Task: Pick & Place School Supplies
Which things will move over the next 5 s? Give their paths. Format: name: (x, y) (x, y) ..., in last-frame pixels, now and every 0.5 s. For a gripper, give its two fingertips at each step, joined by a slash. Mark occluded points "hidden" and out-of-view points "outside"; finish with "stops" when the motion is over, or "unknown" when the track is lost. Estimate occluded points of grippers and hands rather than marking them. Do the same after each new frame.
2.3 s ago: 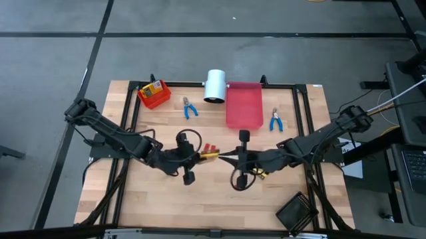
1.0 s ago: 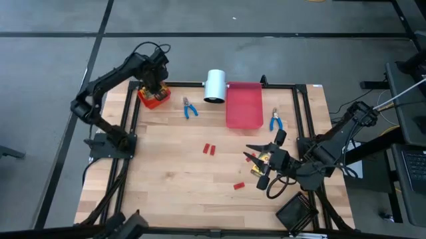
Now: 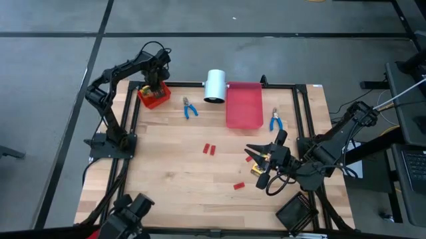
yellow crayon box: (262, 167) (262, 167) (262, 167) (262, 167) (261, 167) (261, 167) (260, 167) (240, 165) (240, 165) (238, 165) (232, 165)
small red eraser: (250, 157) (250, 157) (250, 157) (250, 157) (250, 157) (250, 157) (250, 157) (234, 156) (234, 156) (233, 156) (227, 155)
robot's left gripper: (153, 88)/(155, 90) (152, 74)/(155, 79) (171, 74)/(174, 78) (197, 131)/(197, 136) (207, 145)/(209, 150) (209, 146)/(211, 151) (208, 146)/(210, 150) (207, 147)/(209, 152) (192, 148)/(194, 153) (187, 150)/(189, 155) (186, 152)/(188, 157)
robot's right gripper: (245, 149)/(247, 145) (245, 149)/(247, 145) (245, 148)/(247, 144) (264, 170)/(265, 167) (266, 179)/(268, 178) (275, 167)/(275, 166) (272, 164)/(272, 164) (246, 161)/(246, 161) (234, 155)/(234, 155) (256, 162)/(257, 162) (247, 160)/(247, 160)

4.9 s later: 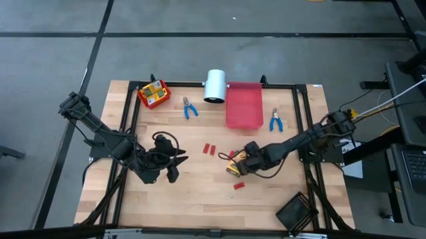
yellow crayon box: (236, 165) (214, 165) stops
small red eraser: (232, 155) (210, 155) (208, 154) stops
robot's left gripper: (186, 152)/(188, 157) (185, 152)/(187, 156) (173, 157)/(176, 160) (189, 166)/(192, 168) (192, 163)/(196, 166) stops
robot's right gripper: (249, 161)/(249, 161) (228, 161)/(228, 161) (225, 156)/(225, 156) (223, 163)/(223, 163) (219, 165)/(219, 165) (218, 163)/(218, 163) (220, 165)/(220, 165) (217, 166)/(217, 166) (219, 162)/(219, 162) stops

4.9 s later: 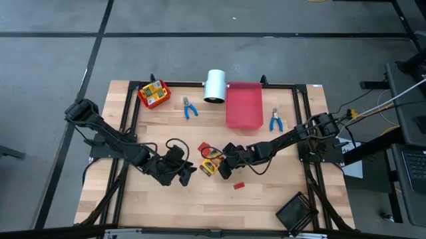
robot's left gripper: (194, 164)/(197, 168) (204, 161)/(208, 164) (204, 159)/(209, 163) (205, 160)/(210, 164) (203, 160)/(208, 164) (202, 161)/(207, 164) (204, 159)/(209, 163) (200, 157)/(205, 160) stops

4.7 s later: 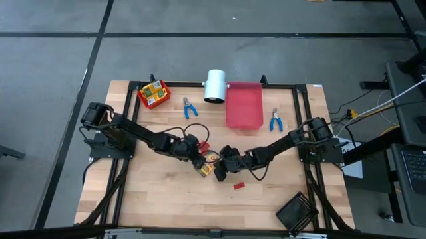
yellow crayon box: (207, 165) (209, 166) (212, 168) (214, 169) (214, 169) (210, 169) (206, 170) (206, 170) (207, 172) (208, 175) (209, 177)
robot's left gripper: (197, 155)/(202, 159) (199, 156)/(204, 160) (203, 162)/(207, 167) (200, 168)/(203, 175) (214, 175)/(217, 183) (210, 173)/(214, 177) (198, 171)/(198, 171) (198, 174)/(200, 175) (194, 165)/(197, 166) stops
robot's right gripper: (215, 166)/(215, 166) (217, 169)/(217, 169) (217, 168)/(217, 168) (216, 168)/(216, 168) (216, 169)/(216, 169) (216, 173)/(216, 173) (214, 175)/(214, 175) (210, 168)/(210, 168) (211, 167)/(211, 167) (213, 171)/(213, 171) (212, 178)/(212, 177)

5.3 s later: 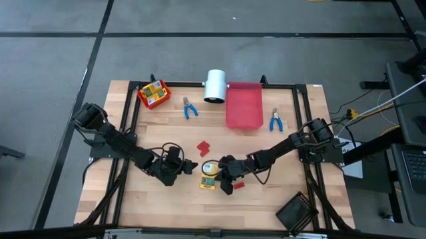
yellow crayon box: (209, 177) (210, 175) (210, 175) (210, 175) (210, 175) (210, 175) (212, 174) (212, 174) (211, 174) (201, 153) (176, 101)
robot's left gripper: (194, 164)/(198, 164) (195, 164)/(198, 164) (195, 166)/(199, 166) (196, 167)/(199, 167) (196, 167)/(200, 167) (196, 167)/(200, 168) (199, 171)/(202, 172) (202, 168)/(207, 170) (211, 169)/(215, 170) (211, 161)/(212, 161) (176, 100)/(177, 101)

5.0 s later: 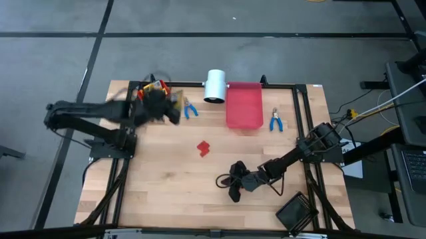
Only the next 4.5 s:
yellow crayon box: (176, 101) (154, 91) (152, 90) (151, 91) stops
robot's left gripper: (176, 100)/(177, 101) (159, 86)/(159, 87) (158, 86)/(159, 87) (157, 89)/(158, 91) (163, 90)/(168, 95) (177, 123)/(180, 129) (192, 145)/(195, 150) (198, 142)/(201, 149) (203, 145)/(205, 152) (204, 153)/(206, 159)
robot's right gripper: (221, 182)/(221, 182) (220, 179)/(220, 179) (220, 172)/(220, 172) (225, 171)/(225, 171) (225, 169)/(225, 169) (221, 165)/(221, 165) (222, 173)/(222, 173) (228, 180)/(229, 180) (232, 181)/(232, 181) (232, 181)/(232, 181)

